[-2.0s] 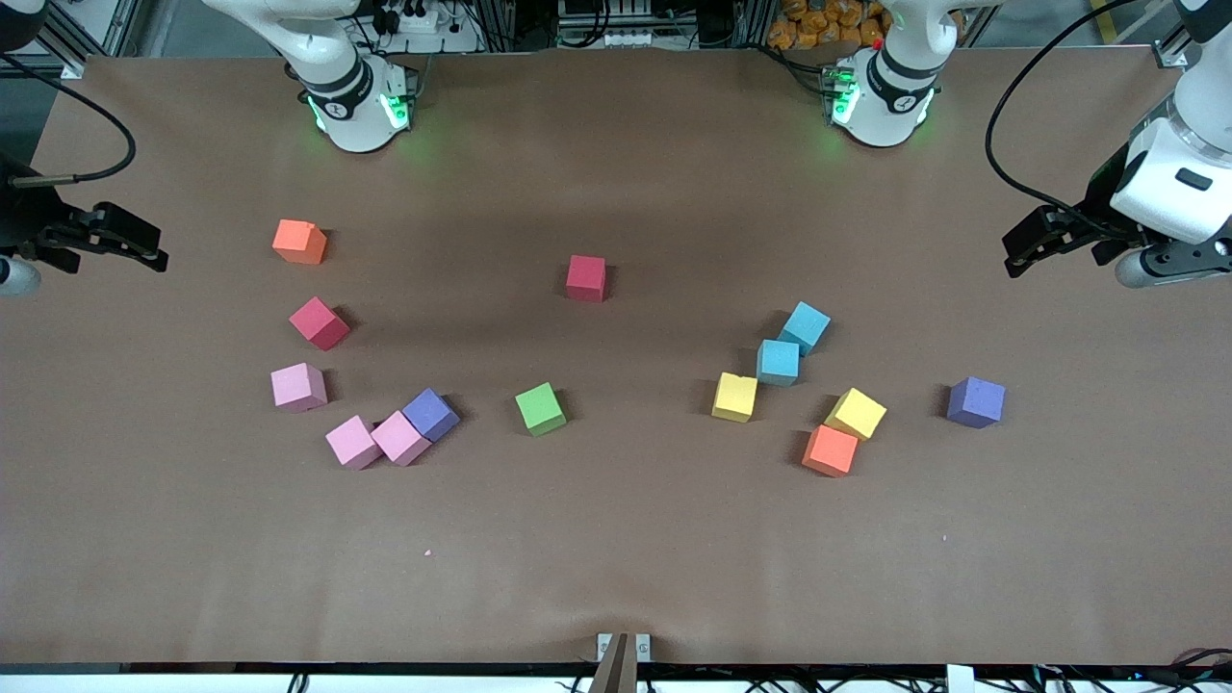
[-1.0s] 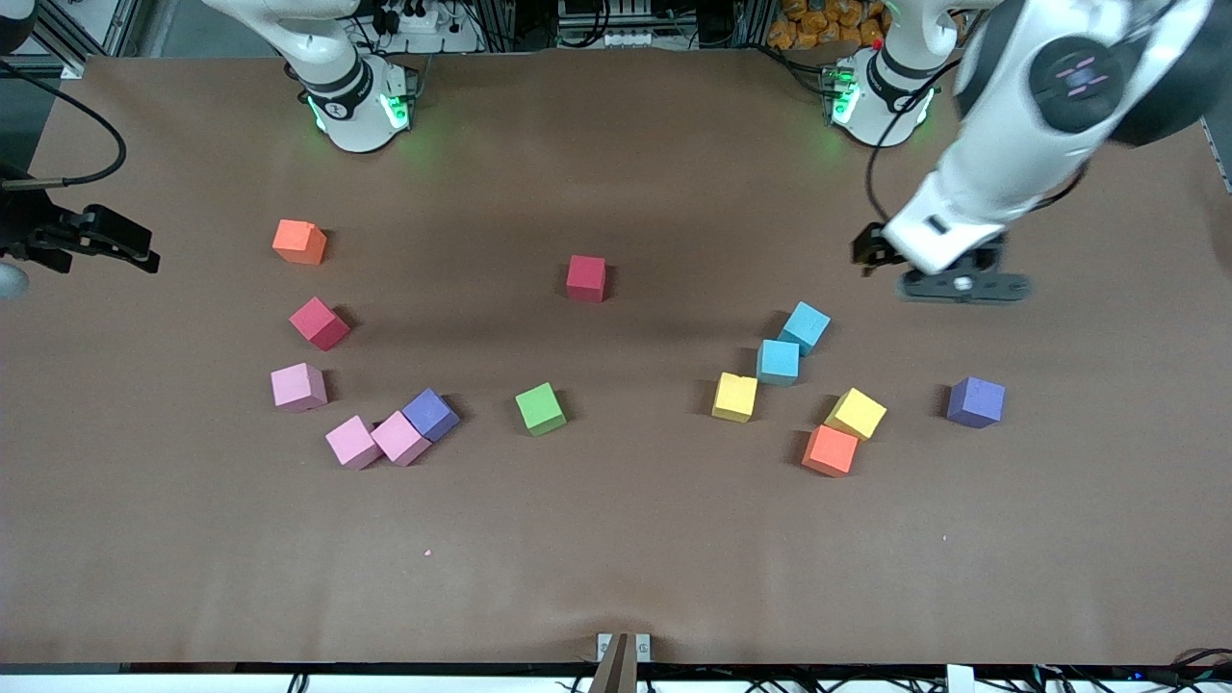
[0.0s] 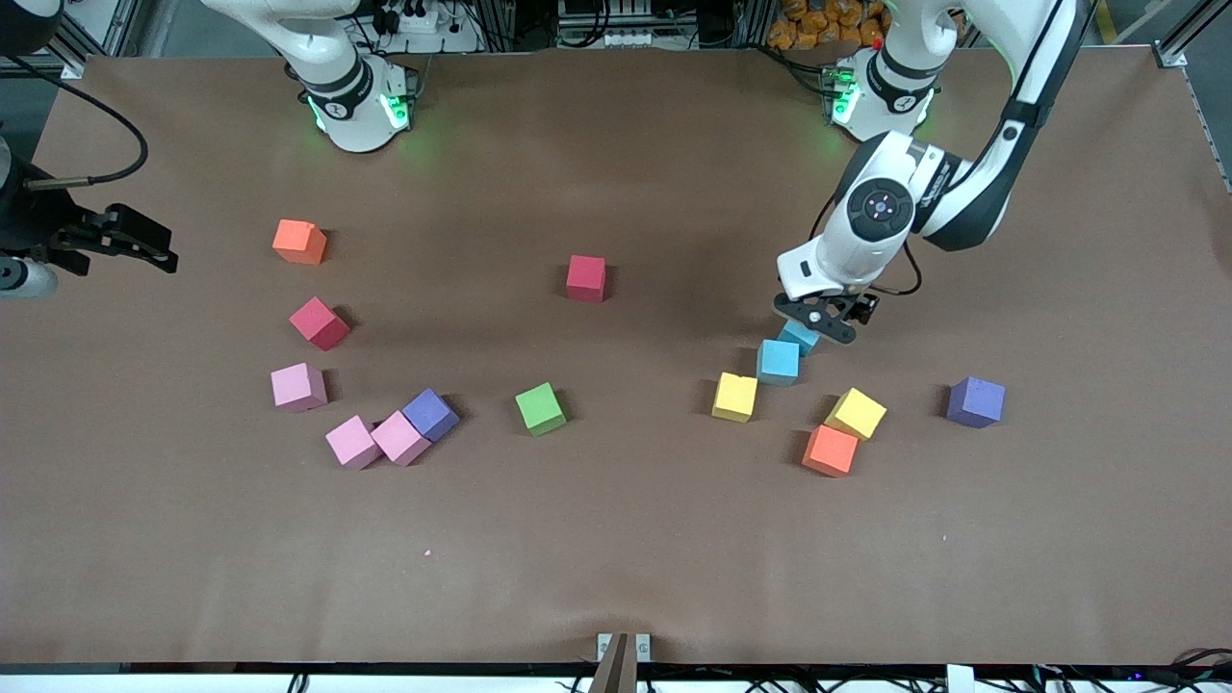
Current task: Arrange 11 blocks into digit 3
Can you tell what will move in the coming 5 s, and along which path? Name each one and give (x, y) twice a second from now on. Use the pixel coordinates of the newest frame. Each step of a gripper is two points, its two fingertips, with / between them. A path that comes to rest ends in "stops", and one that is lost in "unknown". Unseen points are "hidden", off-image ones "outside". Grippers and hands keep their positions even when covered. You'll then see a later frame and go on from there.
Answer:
light blue block: (805, 325) (805, 325) (805, 325) (793, 315) (770, 293) (717, 249) (690, 230) (669, 215) (647, 213) (631, 216) (631, 218)
crimson block: (585, 277) (585, 277) (585, 277) (585, 277) (585, 277) (585, 277) (585, 277) (584, 278) (571, 283) (540, 293) (493, 323)
robot's left gripper: (794, 293)/(843, 317) (790, 309)/(835, 331) (788, 311)/(828, 332) (789, 319)/(815, 332) (755, 284)/(783, 289) (693, 238)/(721, 237) (671, 222)/(698, 218) (649, 207)/(676, 204) (623, 202)/(650, 202) (613, 205)/(640, 206) (614, 210)/(640, 209)
robot's right gripper: (93, 267)/(173, 265) (88, 268)/(168, 266) (217, 322)/(289, 310) (354, 349)/(415, 336) (461, 315)/(515, 313) (529, 277)/(579, 277) (552, 271)/(599, 271) (556, 279)/(602, 278) (554, 293)/(587, 292) (530, 300)/(558, 301) (478, 332)/(508, 334)

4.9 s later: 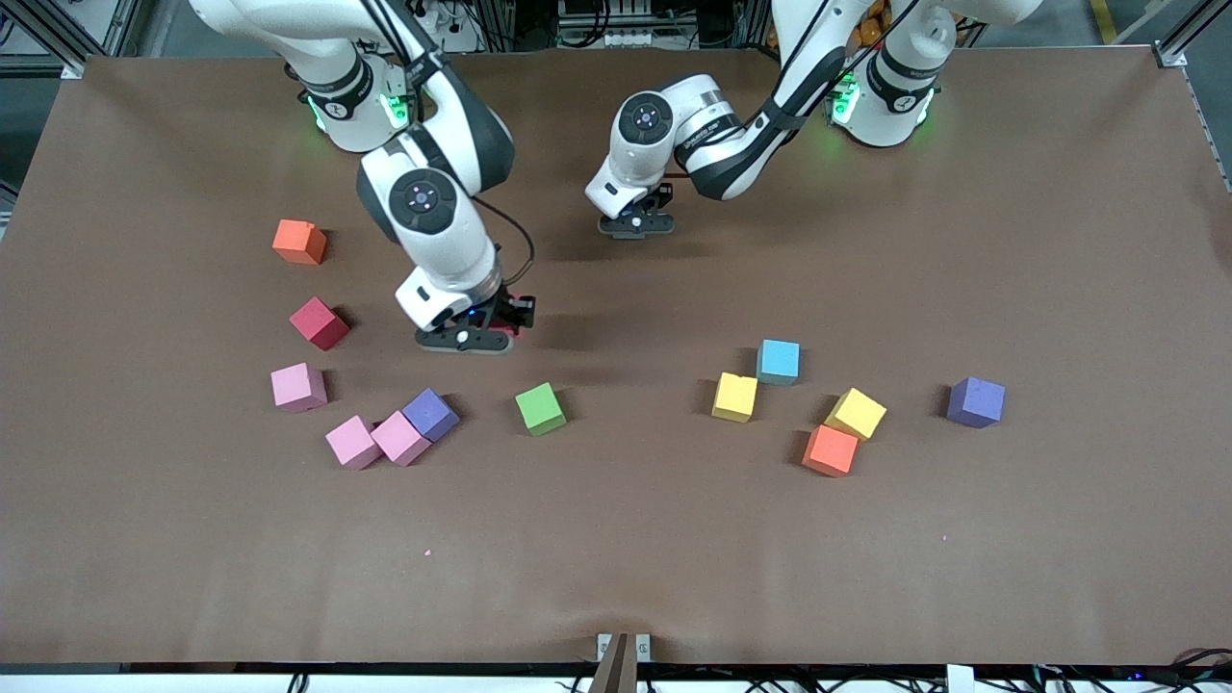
crimson block: (499, 320) (465, 337) (456, 344) hidden hidden hidden hidden hidden (564, 241) (577, 231) (591, 226)
robot's left gripper: (614, 209)/(640, 209) (615, 212)/(642, 211) (611, 212)/(649, 211) (626, 222)/(676, 217) (703, 290)/(758, 278) (742, 338)/(797, 335) (765, 361)/(820, 364) (756, 359)/(808, 363) (751, 356)/(802, 360) (757, 356)/(792, 359) (770, 365)/(799, 361)
robot's right gripper: (484, 329)/(514, 330) (452, 351)/(482, 350) (444, 363)/(475, 358) (440, 371)/(469, 362) (426, 376)/(455, 363) (448, 360)/(475, 343) (500, 322)/(522, 301) (514, 300)/(526, 275) (566, 270)/(570, 244) (591, 240)/(591, 215) (605, 239)/(605, 215)

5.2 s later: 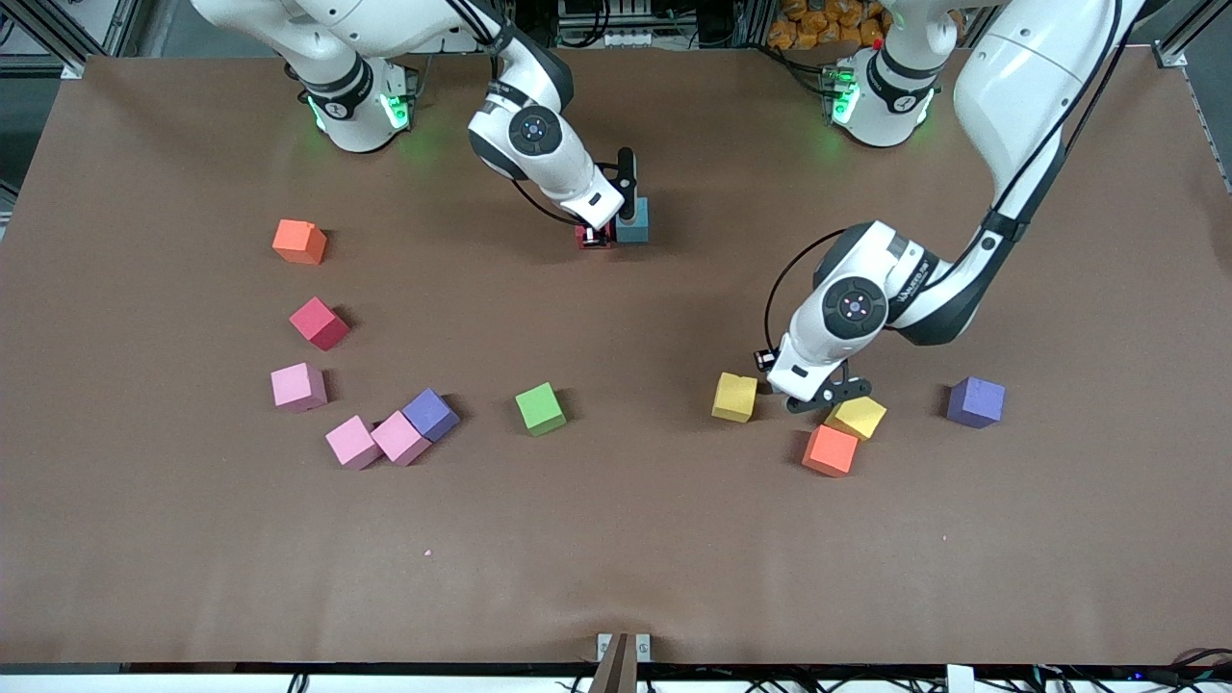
light blue block: hidden (784, 348) (782, 330) (772, 310) (759, 290) (746, 270) (726, 250) (701, 234) (681, 222) stops
robot's left gripper: (772, 366)/(800, 358) (765, 352)/(788, 335) (778, 339)/(796, 316) (761, 318)/(771, 291) (755, 298)/(762, 270) (745, 280)/(749, 252) (712, 259)/(712, 232) (699, 251)/(696, 225) (675, 235)/(673, 209) stops
robot's right gripper: (605, 240)/(604, 215) (604, 239)/(604, 215) (606, 236)/(605, 212) (608, 232)/(607, 208) (611, 231)/(608, 207) (611, 233)/(608, 206) (610, 239)/(607, 201) (600, 243)/(598, 199) (564, 248)/(569, 201) (476, 322)/(500, 273) (416, 386)/(453, 339)

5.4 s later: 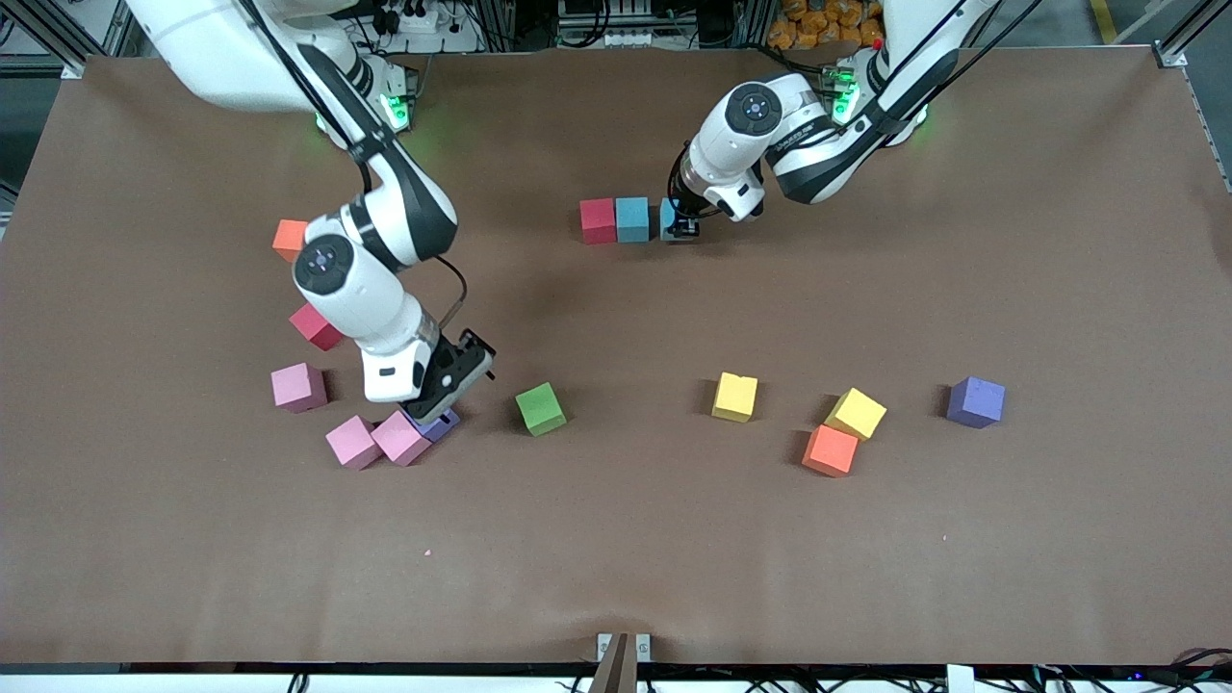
green block: (541, 408) (541, 408) (541, 408) (541, 408) (541, 408) (546, 393) (561, 352) (576, 310) (591, 279) (601, 265) (603, 256)
robot's right gripper: (446, 417)/(488, 377) (489, 417)/(536, 388) (519, 416)/(566, 390) (512, 420)/(558, 395) (520, 417)/(566, 392) (526, 416)/(559, 400) (525, 398)/(554, 390) (549, 315)/(578, 313) (579, 270)/(607, 268) (582, 265)/(608, 262) (588, 256)/(614, 253)

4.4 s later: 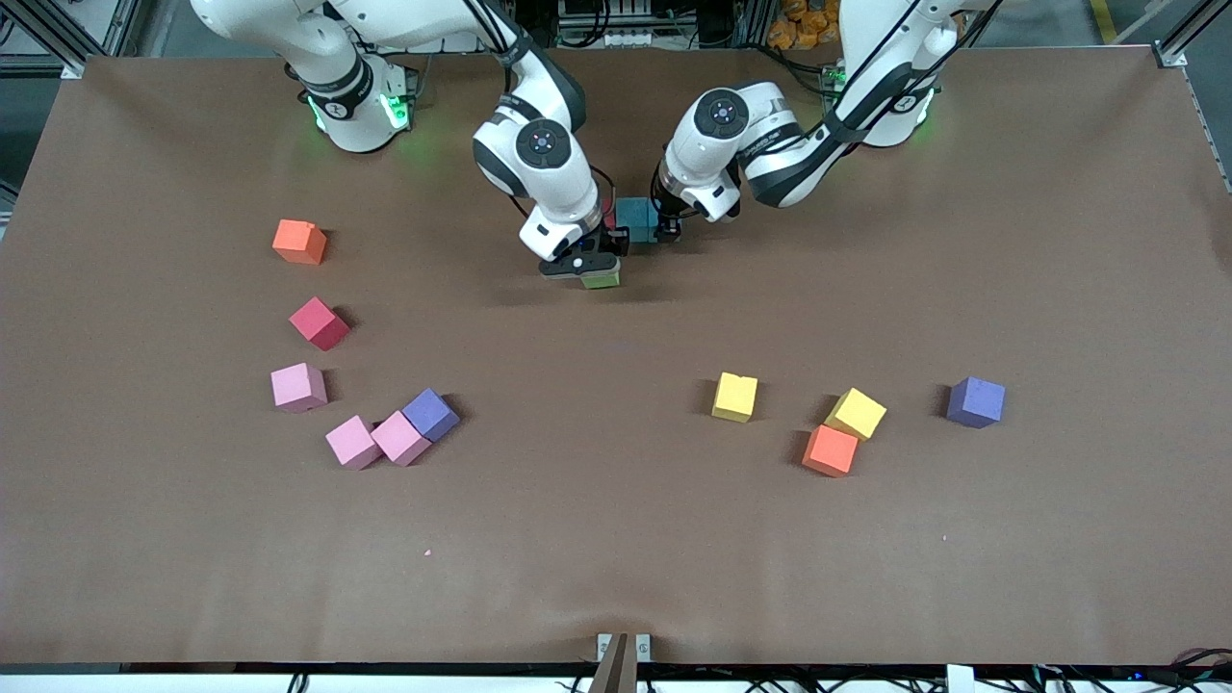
robot's left gripper: (657, 235)/(656, 201) (656, 236)/(655, 193) (662, 240)/(661, 196) (662, 262)/(662, 216) (672, 294)/(684, 247) (692, 324)/(724, 282) (712, 363)/(752, 327) (696, 387)/(740, 357) (707, 388)/(755, 360) (704, 378)/(761, 373) (709, 381)/(764, 389)
robot's right gripper: (585, 265)/(611, 262) (586, 258)/(612, 255) (590, 250)/(616, 246) (589, 250)/(615, 246) (590, 250)/(616, 246) (589, 251)/(615, 247) (579, 252)/(616, 249) (577, 255)/(623, 252) (564, 273)/(614, 271) (451, 357)/(505, 348) (407, 386)/(459, 366)

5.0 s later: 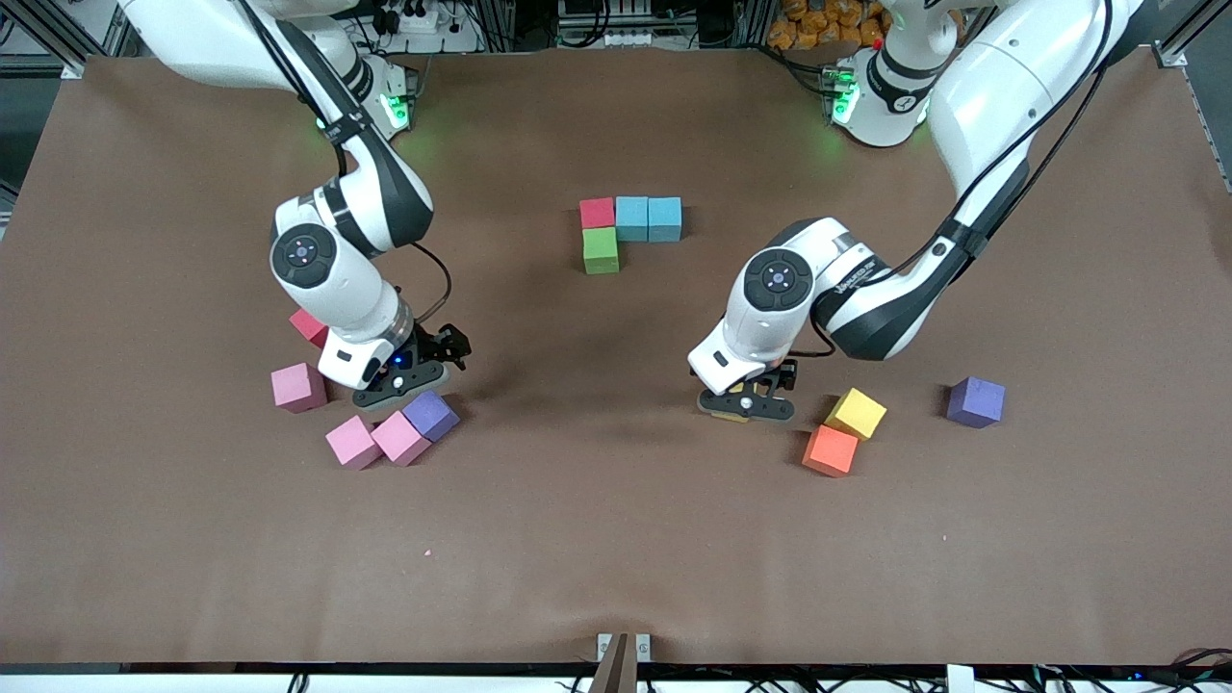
yellow block: (733, 397) (733, 397) (733, 397) (733, 397) (733, 397) (750, 400) (780, 397) (812, 389) (844, 385) (861, 384) (862, 383)
purple block: (429, 414) (429, 414) (429, 414) (429, 414) (429, 414) (430, 414) (431, 416) (430, 418) (435, 418) (459, 403) (485, 374)
robot's left gripper: (709, 381)/(764, 389) (712, 385)/(765, 397) (712, 388)/(764, 399) (708, 387)/(758, 398) (716, 392)/(750, 400) (733, 407)/(763, 412) (758, 393)/(790, 393) (786, 377)/(820, 376) (848, 379)/(884, 380) stops
robot's right gripper: (407, 387)/(459, 366) (390, 405)/(432, 367) (419, 424)/(421, 373) (428, 425)/(412, 380) (426, 435)/(406, 393) (437, 435)/(417, 395) (448, 433)/(425, 394) (442, 433)/(423, 401) (433, 440)/(421, 415) (471, 419)/(474, 390) (481, 385)/(501, 361)

